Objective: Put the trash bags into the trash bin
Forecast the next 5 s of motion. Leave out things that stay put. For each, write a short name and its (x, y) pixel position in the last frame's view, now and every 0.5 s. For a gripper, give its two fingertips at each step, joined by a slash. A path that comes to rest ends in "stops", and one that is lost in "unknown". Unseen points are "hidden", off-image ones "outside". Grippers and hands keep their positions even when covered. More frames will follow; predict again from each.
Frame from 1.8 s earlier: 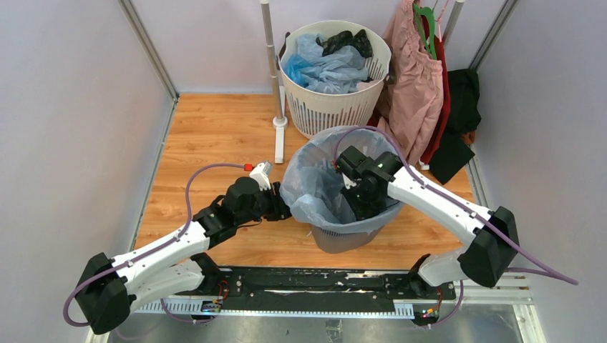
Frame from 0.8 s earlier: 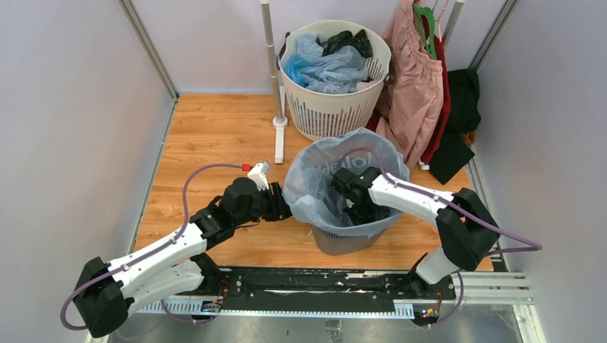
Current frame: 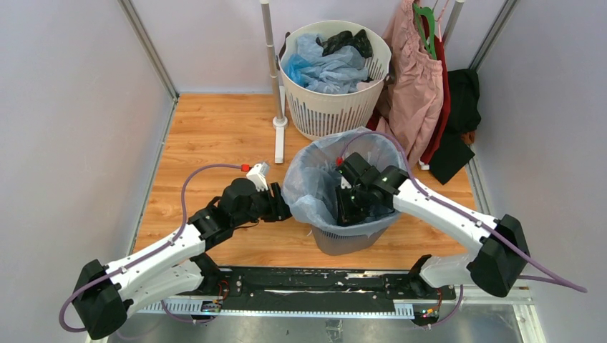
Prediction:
robot's left gripper: (291, 209)/(300, 208) (291, 209)/(300, 209) (291, 209)/(299, 209) (290, 208)/(298, 208) (290, 208)/(298, 208) (289, 212)/(300, 211) (289, 214)/(300, 214) (282, 213)/(303, 213) (270, 216)/(293, 215) (260, 218)/(283, 218) (258, 219)/(282, 218)
robot's right gripper: (339, 226)/(339, 226) (335, 239)/(335, 239) (328, 244)/(329, 244) (330, 227)/(331, 226) (353, 213)/(357, 211) (383, 179)/(388, 178) (413, 185)/(430, 187) (418, 177)/(437, 180) (382, 165)/(401, 161) (389, 157)/(408, 154) (387, 163)/(391, 162)

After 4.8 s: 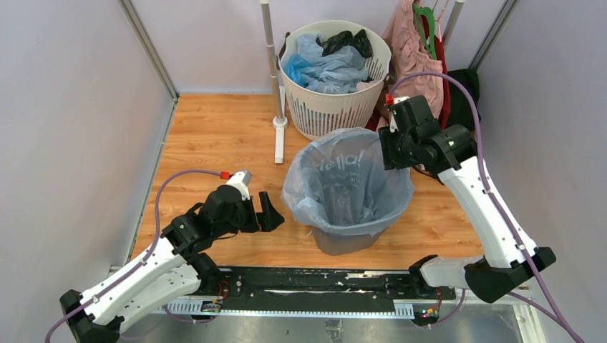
translucent blue trash bag: (346, 182) (334, 176) (322, 170) (311, 167) stops
grey mesh trash bin: (345, 192) (334, 187) (322, 181) (311, 177) stops
robot's left gripper: (260, 219)/(283, 218) (258, 212)/(281, 213) (252, 210)/(275, 211) (249, 205)/(272, 206) stops
robot's right gripper: (387, 162)/(400, 159) (385, 167)/(386, 167) (379, 165)/(380, 165) (352, 156)/(374, 161) (387, 155)/(401, 160) (367, 157)/(377, 161) (359, 162)/(370, 167) (361, 166)/(363, 167) (370, 170)/(370, 170) (374, 174)/(377, 175) (367, 162)/(373, 164)

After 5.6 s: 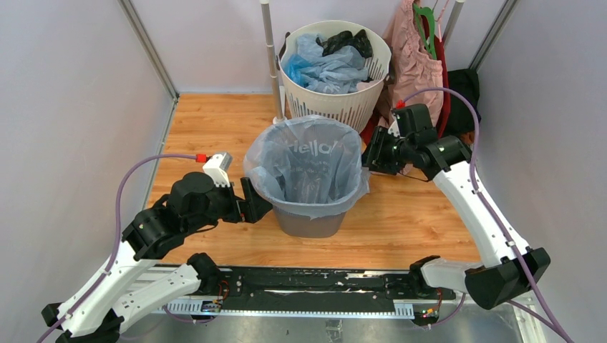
robot's right gripper: (358, 164)/(369, 168) (363, 169)/(363, 169) (362, 170)/(370, 173) (357, 171)/(365, 174) (363, 176)/(363, 176) (365, 188)/(368, 189) (365, 185)/(375, 188) (364, 185)/(373, 187) (362, 176)/(362, 176) (362, 189)/(362, 189) (372, 188)/(377, 190)

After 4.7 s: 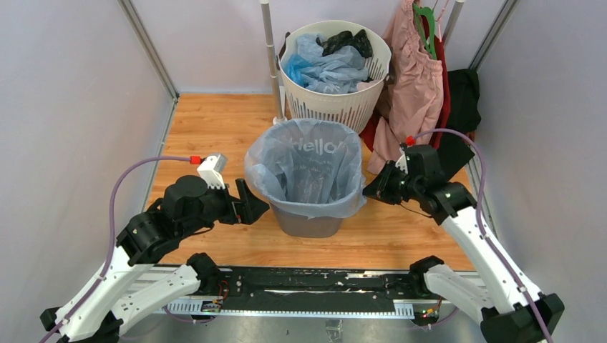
robot's right gripper: (363, 192)/(365, 193) (373, 180)/(378, 182) (367, 177)/(372, 179) (363, 180)/(371, 183) (359, 184)/(366, 186) (368, 183)/(368, 183) (378, 192)/(378, 192) (372, 199)/(372, 199) (364, 183)/(364, 183) (359, 186)/(368, 188) (377, 148)/(401, 148)

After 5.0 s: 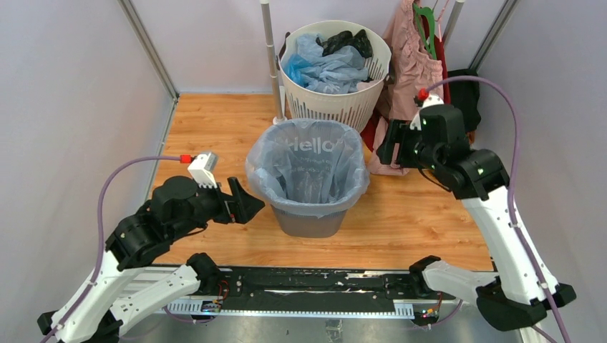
grey mesh trash bin: (308, 177) (308, 177) (308, 177) (307, 178) (310, 178) (313, 177) (313, 177) (316, 173) (316, 172) (316, 169) (316, 166)
robot's left gripper: (240, 200)/(264, 201) (226, 182)/(250, 184) (226, 181)/(252, 184) (231, 188)/(257, 191) (231, 191)/(258, 194) (231, 191)/(257, 194) (228, 193)/(254, 196) (228, 195)/(253, 197) (229, 196)/(254, 199) (252, 170)/(278, 176) (259, 162)/(284, 169)
robot's right gripper: (378, 151)/(403, 152) (346, 126)/(367, 118) (334, 136)/(350, 125) (334, 144)/(341, 137) (353, 149)/(355, 149) (355, 149)/(381, 141) (335, 140)/(347, 131) (357, 153)/(360, 152) (347, 150)/(372, 148) (352, 149)/(353, 149) (359, 158)/(360, 158)

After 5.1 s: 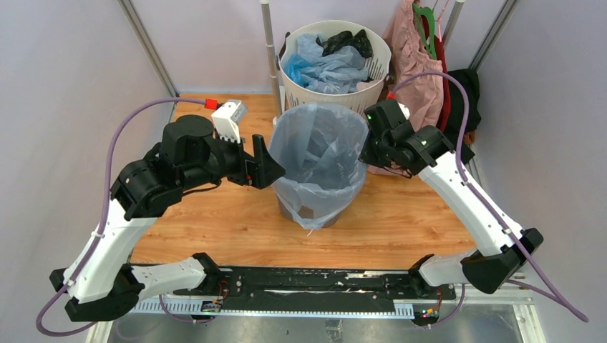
robot's left gripper: (259, 163)/(285, 170) (260, 168)/(285, 175) (250, 181)/(274, 188) (249, 185)/(273, 191) (250, 192)/(271, 196) (263, 204)/(274, 206) (261, 209)/(274, 211) (255, 220)/(274, 221) (253, 219)/(273, 219) (256, 218)/(276, 218) (261, 212)/(283, 210)
robot's right gripper: (361, 159)/(361, 159) (349, 156)/(368, 163) (356, 150)/(382, 151) (353, 179)/(359, 179) (333, 212)/(341, 213) (304, 227)/(316, 230) (291, 206)/(307, 197) (302, 176)/(321, 154) (287, 197)/(298, 174) (301, 188)/(303, 184) (291, 182)/(291, 182)

